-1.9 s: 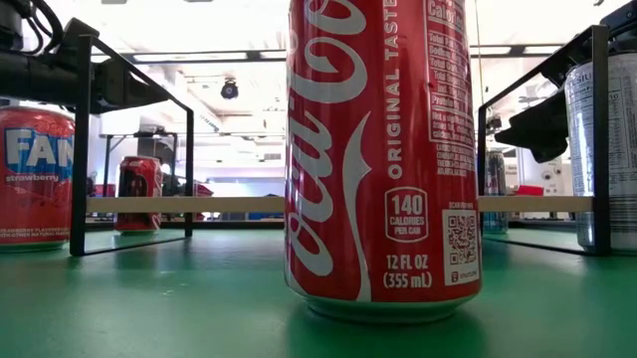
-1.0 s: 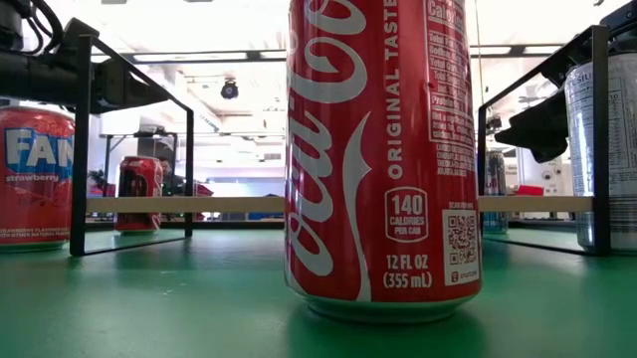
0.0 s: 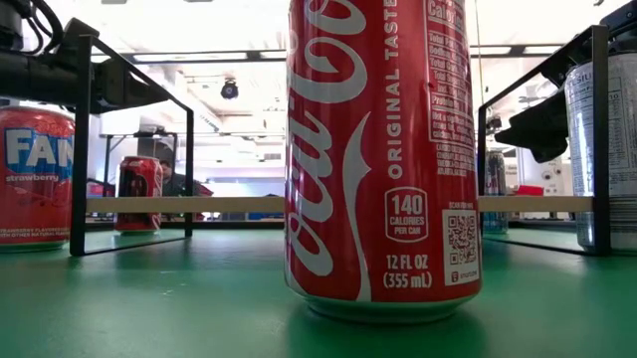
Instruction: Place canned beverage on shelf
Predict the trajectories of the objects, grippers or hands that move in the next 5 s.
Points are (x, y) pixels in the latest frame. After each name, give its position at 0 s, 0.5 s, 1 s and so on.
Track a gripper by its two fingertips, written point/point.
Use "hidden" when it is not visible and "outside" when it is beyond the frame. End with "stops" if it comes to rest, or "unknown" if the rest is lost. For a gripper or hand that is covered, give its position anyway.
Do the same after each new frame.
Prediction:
red Coca-Cola can with black graphic: (139, 195) (139, 195) (139, 195) (139, 195) (139, 195) (139, 195) (139, 195) (137, 195) (134, 195) (140, 191) (169, 172)
left gripper: (169, 96)/(159, 98) (168, 97)/(159, 99) (167, 86)/(151, 98) (166, 82)/(134, 104) (168, 105)/(124, 117) (170, 127)/(114, 129) (168, 151)/(114, 145) (164, 171)/(112, 164) (160, 181)/(113, 182) (162, 185)/(123, 189) (187, 167)/(153, 168)

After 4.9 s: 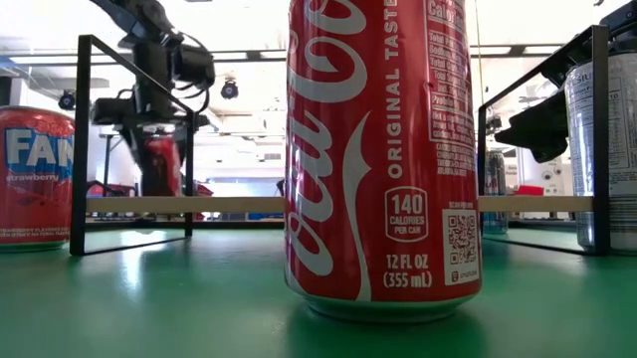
red Coca-Cola can with black graphic: (160, 175) (203, 160) (236, 152) (261, 137) (249, 129) (238, 137) (231, 140) (225, 143) (221, 145) (224, 146) (226, 147)
left gripper: (179, 169)/(145, 171) (221, 157)/(186, 155) (256, 149)/(217, 148) (283, 133)/(240, 134) (276, 124)/(224, 122) (263, 130)/(208, 134) (257, 133)/(202, 137) (252, 137)/(195, 140) (251, 135)/(193, 138) (269, 113)/(209, 114) (292, 103)/(230, 103)

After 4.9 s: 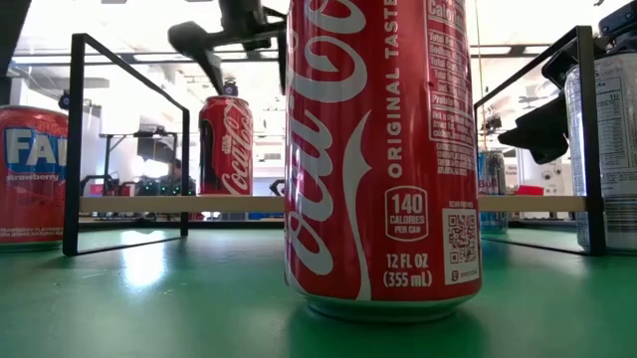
left gripper: (284, 95)/(221, 95) (323, 132)/(267, 132) (363, 169)/(314, 169) (363, 178)/(316, 178) (361, 186)/(320, 186) (346, 168)/(308, 168) (341, 143)/(301, 143) (336, 113)/(293, 112) (333, 113)/(288, 111) (330, 120)/(284, 119) (326, 127)/(280, 126)

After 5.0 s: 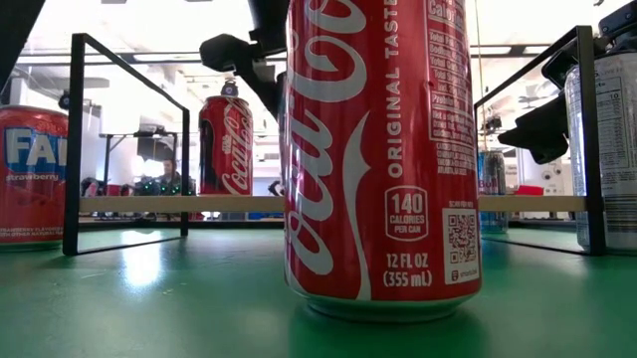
left gripper: (326, 127)/(280, 126) (324, 132)/(278, 132) (327, 134)/(275, 134) (329, 135)/(272, 135) (333, 115)/(270, 117) (332, 121)/(267, 124) (327, 136)/(271, 137) (324, 139)/(273, 140) (320, 137)/(274, 138) (325, 123)/(279, 124) (314, 60)/(249, 65)

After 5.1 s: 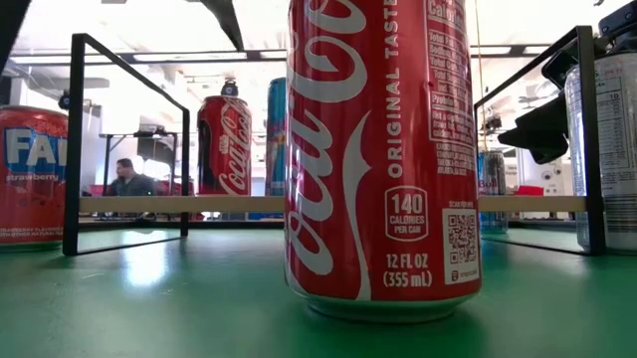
strawberry Fanta can: (27, 179) (27, 179) (27, 179) (27, 179) (27, 179) (27, 179) (27, 179) (27, 179) (27, 179) (23, 172) (19, 164)
left gripper: (311, 45)/(242, 52) (286, 22)/(218, 42) outside outside (59, 58)/(0, 20) (87, 92)/(0, 72) (103, 105)/(5, 106) (93, 124)/(4, 128) (77, 145)/(1, 148) (73, 139)/(0, 143) (72, 129)/(0, 134)

